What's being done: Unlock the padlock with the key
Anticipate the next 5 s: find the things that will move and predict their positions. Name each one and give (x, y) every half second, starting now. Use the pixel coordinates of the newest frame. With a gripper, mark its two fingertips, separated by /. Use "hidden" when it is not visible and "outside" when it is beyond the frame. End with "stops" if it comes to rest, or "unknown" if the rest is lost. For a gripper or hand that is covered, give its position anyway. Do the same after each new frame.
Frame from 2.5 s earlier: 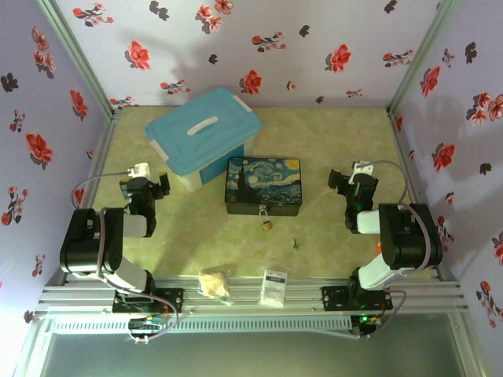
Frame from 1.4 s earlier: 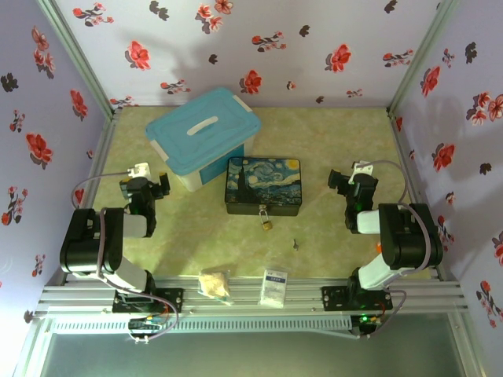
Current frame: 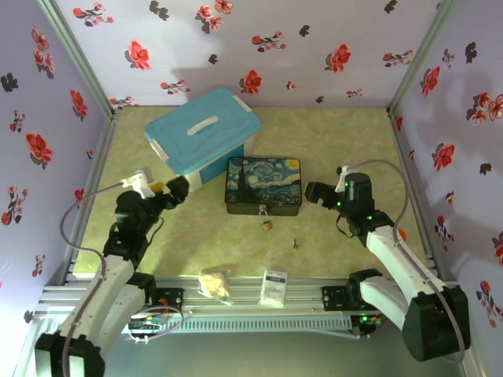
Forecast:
small metal key: (296, 244) (296, 244) hidden hidden hidden (277, 237) (267, 233) (265, 229) (263, 216) hidden hidden
robot's left gripper: (163, 183)/(183, 176) (212, 199)/(232, 200) (230, 209)/(251, 212) (231, 208)/(252, 211) (232, 208)/(254, 212) (254, 215)/(267, 222) (263, 221)/(271, 224) (262, 219)/(271, 221) (258, 220)/(267, 210) (257, 221)/(261, 205) (252, 218)/(253, 205)
robot's right gripper: (311, 186)/(334, 191) (295, 223)/(315, 223) (291, 247)/(303, 244) (293, 247)/(298, 245) (294, 244)/(294, 244) (279, 239)/(279, 239) (269, 236)/(269, 236) (266, 231)/(266, 230) (267, 217)/(267, 217) (250, 212)/(250, 212) (248, 219)/(248, 219)

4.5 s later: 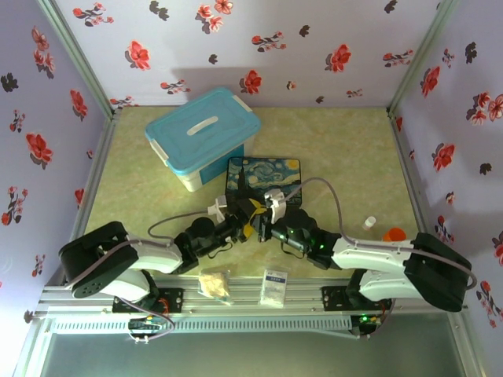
small metal key: hidden hidden hidden (254, 216) (256, 213) (261, 204) stops
robot's left gripper: (257, 221)/(260, 205) (252, 218)/(253, 205) (252, 216)/(253, 209) (253, 215)/(253, 211) (252, 211)/(252, 211) (263, 195)/(263, 195) (261, 202)/(261, 202) (263, 197)/(263, 197) stops
robot's right gripper: (249, 212)/(250, 212) (248, 219)/(248, 219) (253, 221)/(253, 221) (256, 220)/(256, 220) (257, 222)/(260, 220) (274, 206)/(287, 197) (261, 214)/(265, 207) (257, 211)/(258, 206) (256, 210)/(256, 209) (256, 210)/(257, 206) (255, 210)/(256, 205)

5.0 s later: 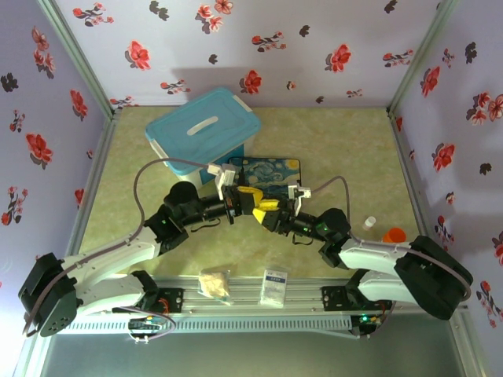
small metal key: (259, 203) (259, 203) (259, 206) hidden hidden hidden hidden (275, 235) (272, 232) (275, 228) (276, 228)
robot's left gripper: (263, 194)/(263, 194) (262, 195)/(262, 195) (258, 192)/(261, 195) (241, 198)/(257, 199) (251, 221)/(271, 223) (263, 223)/(274, 223) (269, 222)/(271, 222) (269, 223)/(271, 222) (269, 220)/(271, 220) stops
robot's right gripper: (255, 210)/(256, 205) (256, 207)/(256, 205) (258, 210)/(258, 210) (280, 215)/(281, 215) (296, 224)/(296, 224) (297, 225)/(297, 225) (288, 235)/(288, 235) (276, 238)/(276, 239) (274, 235)/(274, 235) (278, 230)/(278, 231) (279, 231)/(279, 231)

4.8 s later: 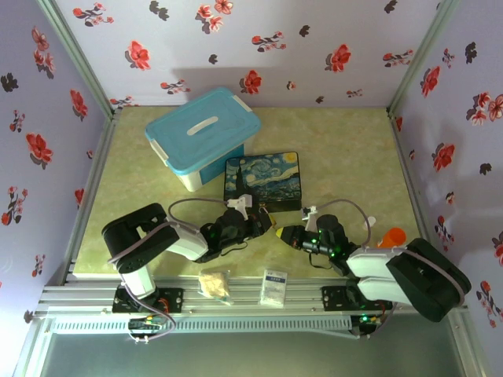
small metal key: (276, 229) (277, 227) (277, 224) (274, 219) (273, 216) (273, 213) (273, 211) (273, 210) (278, 208) (280, 210) (284, 215)
brass padlock: (270, 217) (270, 216) (270, 214) (268, 208) (267, 205) (267, 202) (267, 201) (266, 200) (271, 200) (273, 203) (276, 207)
Starry Night tin box: (263, 183) (263, 182) (263, 182) (266, 181) (267, 180) (268, 180) (268, 180) (268, 180) (270, 181) (272, 181) (276, 185)
robot's left gripper: (271, 219)/(272, 218) (271, 218)/(273, 218) (271, 215)/(272, 215) (271, 210)/(272, 209) (269, 208)/(271, 207) (268, 204)/(270, 202) (270, 204)/(271, 203) (270, 203)/(271, 201) (275, 204)/(276, 202) (275, 206)/(276, 205) (280, 210)/(281, 209)
robot's right gripper: (279, 232)/(279, 232) (279, 231)/(279, 231) (279, 226)/(280, 226) (278, 220)/(278, 220) (276, 219)/(276, 219) (274, 214)/(274, 214) (277, 213)/(277, 213) (275, 211)/(275, 211) (281, 206)/(281, 206) (280, 209)/(281, 210) (288, 210)/(290, 212)

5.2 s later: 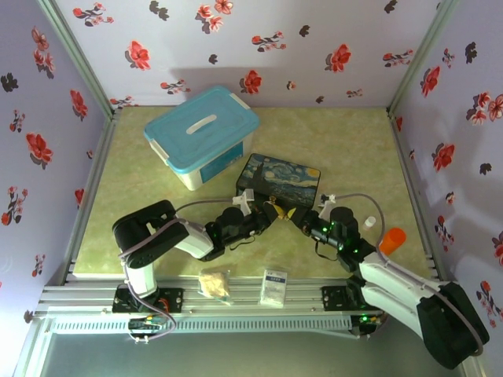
small metal key: (286, 218) (284, 220) (279, 223) (276, 225) (274, 227) hidden hidden hidden hidden hidden hidden
brass padlock: (278, 210) (276, 212) (271, 215) (267, 216) (266, 217) (262, 219) (260, 219) (259, 220) (259, 220) hidden hidden
Starry Night tin box: (278, 187) (277, 187) (274, 187) (271, 189) (270, 190) (268, 191) (267, 191) (267, 192) (265, 191) (261, 188) (257, 186)
robot's left gripper: (281, 211)/(281, 210) (279, 214)/(280, 213) (275, 217)/(276, 216) (269, 219)/(270, 218) (269, 221)/(270, 220) (268, 222)/(269, 221) (267, 221)/(268, 220) (266, 223)/(269, 221) (265, 225)/(267, 224) (257, 219)/(260, 218) (250, 221)/(256, 221)
robot's right gripper: (290, 212)/(292, 214) (287, 217)/(287, 218) (290, 219)/(292, 220) (287, 226)/(294, 225) (279, 234)/(287, 227) (271, 230)/(278, 222) (273, 225)/(273, 224) (269, 228)/(269, 228) (266, 231)/(268, 229) (269, 227)/(277, 221) (277, 221)/(285, 218)

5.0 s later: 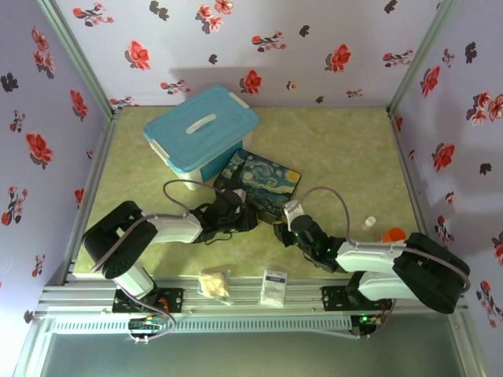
small metal key: hidden hidden hidden hidden hidden hidden hidden hidden (237, 228) (237, 228) (240, 217)
brass padlock: hidden hidden hidden hidden hidden hidden hidden hidden (239, 218) (239, 218) (246, 208)
Starry Night tin box: (257, 186) (259, 185) (260, 184) (261, 184) (260, 184) (259, 184) (258, 184) (258, 184) (258, 184) (259, 184) (269, 175)
robot's left gripper: (250, 221)/(256, 221) (248, 221)/(257, 220) (252, 220)/(262, 219) (260, 219)/(265, 218) (250, 223)/(254, 222) (237, 220)/(240, 221) (232, 224)/(238, 226) (229, 221)/(246, 227) (215, 205)/(236, 205) (219, 205)/(238, 204) (220, 210)/(237, 209)
robot's right gripper: (277, 221)/(285, 218) (277, 221)/(286, 218) (280, 219)/(288, 216) (282, 218)/(291, 216) (287, 217)/(295, 215) (288, 216)/(297, 214) (289, 220)/(297, 218) (282, 219)/(296, 216) (270, 222)/(287, 217) (250, 225)/(265, 221) (265, 204)/(280, 205)

